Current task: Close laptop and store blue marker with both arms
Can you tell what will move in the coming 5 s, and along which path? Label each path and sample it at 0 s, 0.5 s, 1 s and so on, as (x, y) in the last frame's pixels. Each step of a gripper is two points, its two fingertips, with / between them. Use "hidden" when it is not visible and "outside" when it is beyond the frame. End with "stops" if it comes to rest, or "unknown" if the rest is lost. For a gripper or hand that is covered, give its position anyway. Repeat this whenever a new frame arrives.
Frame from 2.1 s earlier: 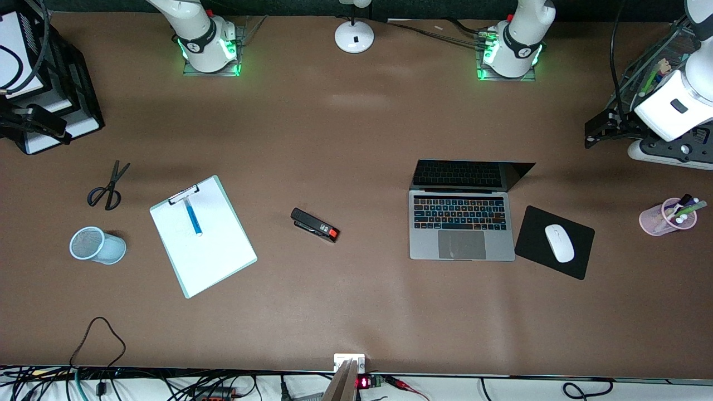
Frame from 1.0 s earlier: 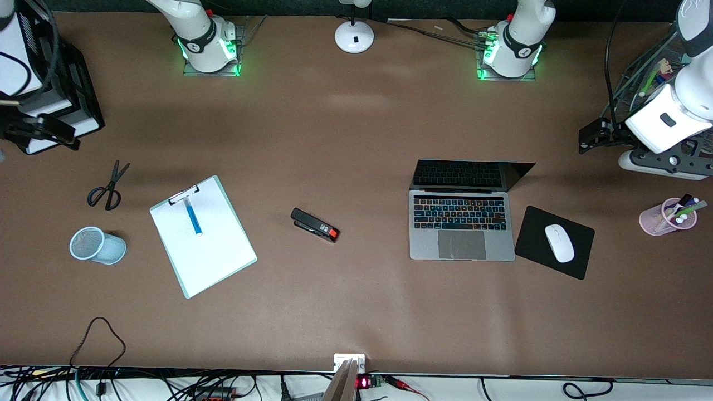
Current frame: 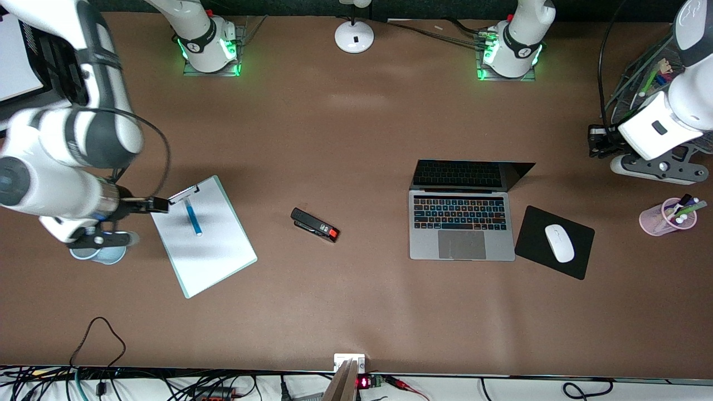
silver laptop: (465, 209) (465, 209) (465, 209) (465, 209) (465, 210) (465, 211) (464, 215) (463, 221) stops
blue marker: (193, 216) (193, 216) (193, 216) (193, 216) (193, 216) (193, 216) (193, 216) (193, 216) (193, 216) (185, 222) (152, 219)
robot's left gripper: (589, 154)/(598, 156) (574, 137)/(574, 137) (536, 128)/(536, 128) (488, 138)/(488, 138) (481, 152)/(481, 152) (475, 160)/(475, 160) (478, 171)/(478, 171) (473, 185)/(473, 185) (472, 199)/(472, 199) (470, 211)/(471, 211) (476, 225)/(476, 225)
robot's right gripper: (128, 211)/(163, 209) (146, 222)/(179, 216) (163, 233)/(192, 222) (173, 235)/(197, 224) (178, 235)/(198, 226) (186, 234)/(202, 226) (188, 233)/(201, 228) (190, 234)/(201, 229) (194, 232)/(199, 230) (186, 243)/(192, 240) (155, 243)/(162, 239)

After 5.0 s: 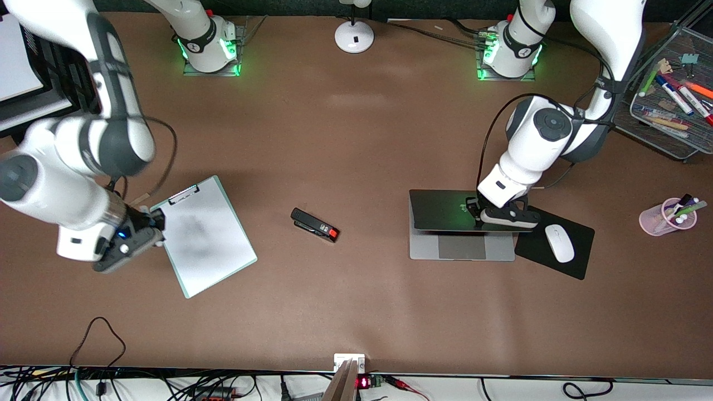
blue marker: (150, 218) (110, 213) (74, 216) (49, 221) (47, 225) (53, 227) (60, 230) (67, 233) (75, 236) (82, 238) (88, 240)
robot's left gripper: (476, 226)/(476, 226) (473, 235)/(473, 235) (468, 240)/(469, 240) (467, 247)/(467, 248) (464, 253)/(464, 253) (463, 255)/(464, 255) (475, 256)/(476, 256) (507, 225)/(507, 225) (516, 195)/(529, 196) (527, 187)/(569, 191) (547, 178)/(591, 184)
robot's right gripper: (153, 242)/(159, 238) (119, 228)/(125, 222) (86, 226)/(91, 219) (63, 228)/(68, 221) (59, 227)/(63, 220) (64, 236)/(68, 229) (70, 234)/(74, 228) (83, 235)/(87, 229) (84, 238)/(87, 232) (91, 239)/(94, 233) (91, 240)/(94, 235)

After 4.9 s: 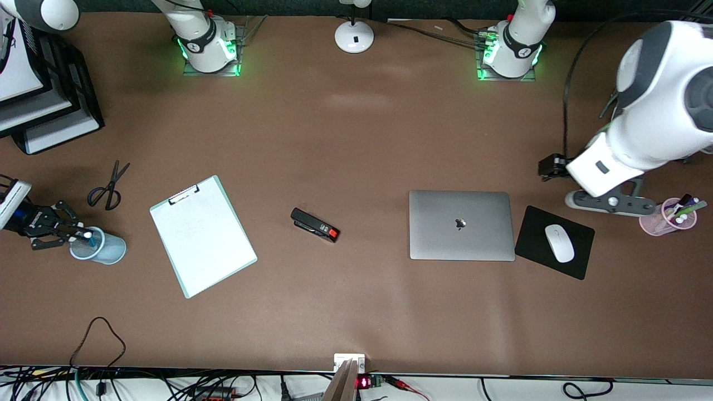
robot's left gripper: (543, 179)/(587, 184) (572, 175)/(616, 179) (596, 165)/(641, 165) (586, 146)/(631, 149) stops
robot's right gripper: (92, 240)/(95, 234) (92, 245)/(95, 239) (90, 249)/(96, 236) (68, 255)/(84, 223) (38, 242)/(56, 206) (38, 236)/(56, 197) (71, 231)/(90, 191) (90, 207)/(114, 176) (110, 183)/(146, 169) (65, 166)/(110, 164) (32, 153)/(79, 153)

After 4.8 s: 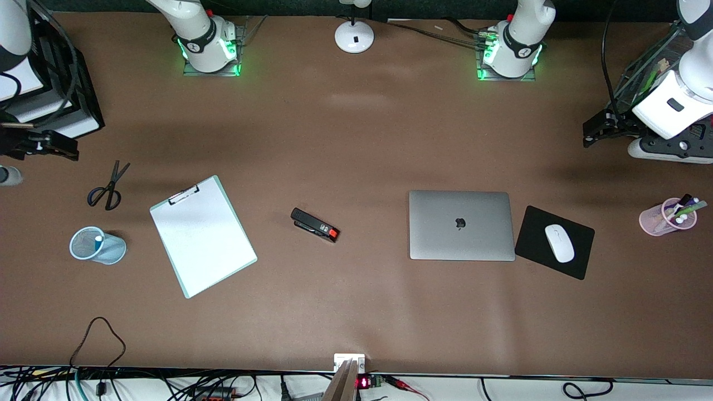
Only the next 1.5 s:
robot's right gripper: (25, 156)/(74, 156) (32, 150)/(77, 151) (34, 135)/(78, 136) (30, 130)/(75, 131)

